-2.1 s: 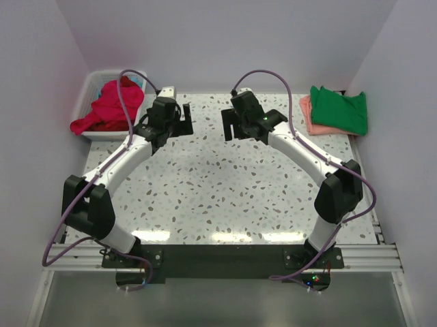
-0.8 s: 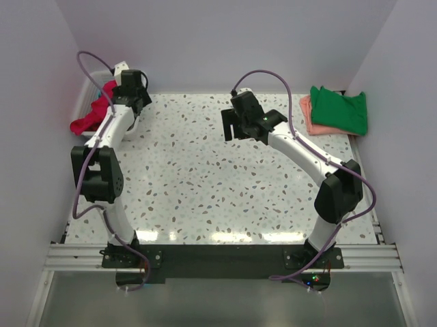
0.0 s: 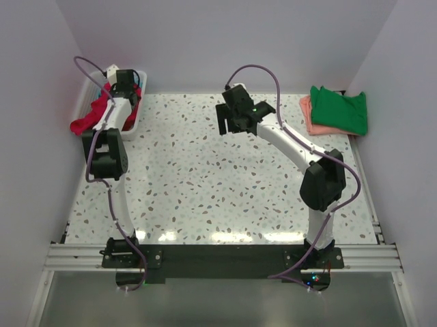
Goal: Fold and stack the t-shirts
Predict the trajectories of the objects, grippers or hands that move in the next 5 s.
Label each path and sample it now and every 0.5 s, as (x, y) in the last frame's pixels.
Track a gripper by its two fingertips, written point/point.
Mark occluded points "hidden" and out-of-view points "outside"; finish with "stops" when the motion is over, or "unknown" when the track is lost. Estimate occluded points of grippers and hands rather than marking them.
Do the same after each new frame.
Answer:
crimson t-shirt: (111, 107) (113, 106) (162, 90) (253, 118) (226, 150) (226, 151) (226, 151) (226, 151) (226, 151) (227, 150) (232, 142)
robot's left gripper: (129, 102)/(130, 102) (129, 87)/(129, 87) (181, 60)/(181, 60) (227, 82)/(227, 82) (180, 128)/(202, 124) (184, 139)/(205, 136) (180, 137)/(199, 131) (177, 136)/(196, 130) stops
robot's right gripper: (224, 130)/(244, 126) (228, 127)/(248, 126) (276, 110)/(295, 116) (281, 116)/(300, 122) (280, 116)/(299, 123) (267, 134)/(283, 138) (256, 134)/(267, 137) (250, 130)/(260, 132) (251, 134)/(256, 136) (251, 132)/(251, 132) (256, 106)/(256, 106)

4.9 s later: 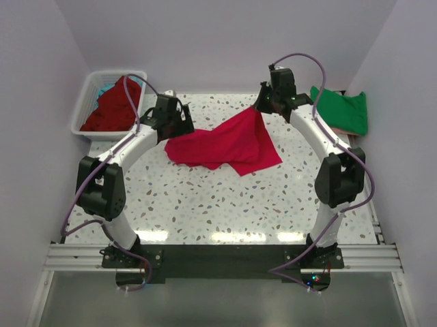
crimson t-shirt: (231, 144) (241, 132) (238, 131) (238, 131) (238, 131) (238, 131) (237, 132) (237, 132) (236, 132) (238, 131) (218, 127)
robot's left gripper: (174, 135)/(193, 130) (175, 137)/(194, 133) (176, 142)/(194, 138) (177, 142)/(195, 138) (177, 142)/(195, 138) (178, 142)/(196, 139) (178, 141)/(196, 137) (189, 146)/(206, 148) (185, 157)/(205, 159) (196, 149)/(196, 149) (184, 116)/(184, 116)
robot's right gripper: (255, 107)/(255, 107) (264, 89)/(264, 89) (258, 103)/(273, 104) (289, 109)/(300, 113) (284, 124)/(293, 127) (285, 122)/(294, 125) (289, 123)/(289, 123) (279, 107)/(279, 107) (271, 94)/(271, 94) (274, 93)/(274, 93) (278, 95)/(278, 95)

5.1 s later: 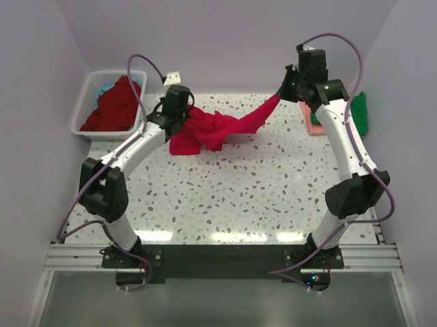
crimson t-shirt: (214, 127) (218, 108) (209, 110) (206, 118) (219, 133) (222, 138) stops
robot's left gripper: (179, 111)/(179, 111) (157, 86)/(157, 86) (150, 70)/(150, 70) (151, 75)/(151, 75) (194, 130)/(194, 130) (174, 119)/(191, 119) (163, 154)/(170, 152) (170, 164)/(176, 161) (165, 165)/(171, 162) (167, 162)/(173, 159) (171, 158)/(174, 157)
robot's right gripper: (280, 93)/(280, 93) (294, 78)/(294, 78) (294, 71)/(294, 71) (304, 77)/(304, 77) (290, 108)/(290, 108) (287, 111)/(287, 111) (283, 114)/(283, 114) stops

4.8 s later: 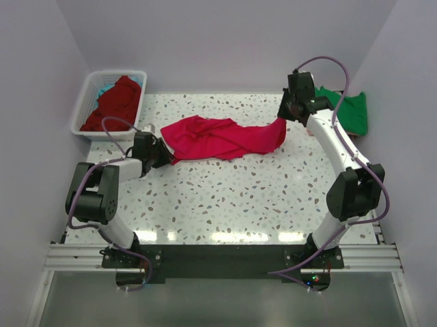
crimson t-shirt: (222, 138) (222, 138) (234, 128) (220, 105) (231, 100) (241, 104) (252, 101) (248, 113) (239, 117) (248, 81) (243, 97)
robot's left gripper: (168, 160)/(174, 157) (173, 154)/(173, 154) (156, 108)/(156, 108) (132, 62)/(132, 62) (122, 50)/(122, 50) (125, 49)/(125, 49) (113, 42)/(113, 42) (105, 32)/(105, 32) (141, 39)/(141, 39) (136, 18)/(136, 18) (149, 107)/(149, 107)
robot's right gripper: (283, 115)/(283, 115) (283, 114)/(283, 114) (295, 90)/(295, 90) (327, 54)/(327, 54) (355, 29)/(355, 29) outside outside outside outside outside (312, 96)/(312, 96)

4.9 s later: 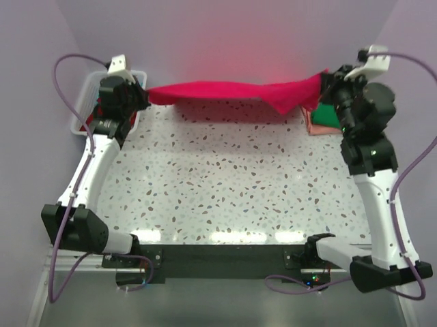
crimson t-shirt: (244, 93) (233, 131) (231, 153) (231, 158) stops
robot's left gripper: (148, 94)/(148, 94) (155, 164)/(155, 164) (153, 191)/(153, 191) (148, 200)/(150, 199) (143, 196)/(154, 191) (148, 180)/(159, 175) (159, 167)/(170, 163) (168, 174)/(179, 172) (181, 180)/(191, 180) (185, 181)/(194, 182) (186, 181)/(196, 182)
robot's right gripper: (322, 74)/(322, 74) (293, 180)/(293, 180) (296, 220)/(296, 220) (296, 224)/(299, 226) (291, 219)/(303, 225) (288, 210)/(297, 214) (289, 168)/(302, 172) (262, 191)/(274, 192) (264, 211)/(274, 212) (263, 210)/(271, 210) (269, 200)/(276, 201)

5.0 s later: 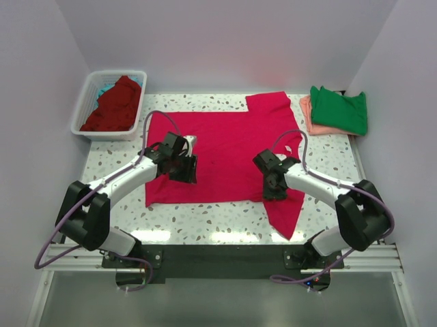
robot's left gripper: (187, 181)/(196, 182) (185, 180)/(194, 181) (177, 176)/(187, 176) (174, 170)/(184, 170) (181, 159)/(191, 159) (181, 158)/(190, 158) (176, 155)/(186, 154) (174, 153)/(184, 152) (171, 153)/(181, 152) (159, 171)/(169, 169) (151, 195)/(154, 194)
robot's right gripper: (269, 199)/(276, 199) (270, 204)/(283, 205) (287, 224)/(295, 227) (288, 230)/(298, 234) (287, 233)/(297, 236) (287, 232)/(298, 237) (285, 232)/(295, 236) (287, 231)/(287, 231) (282, 209)/(282, 209) (284, 196)/(284, 196) (287, 185)/(287, 185)

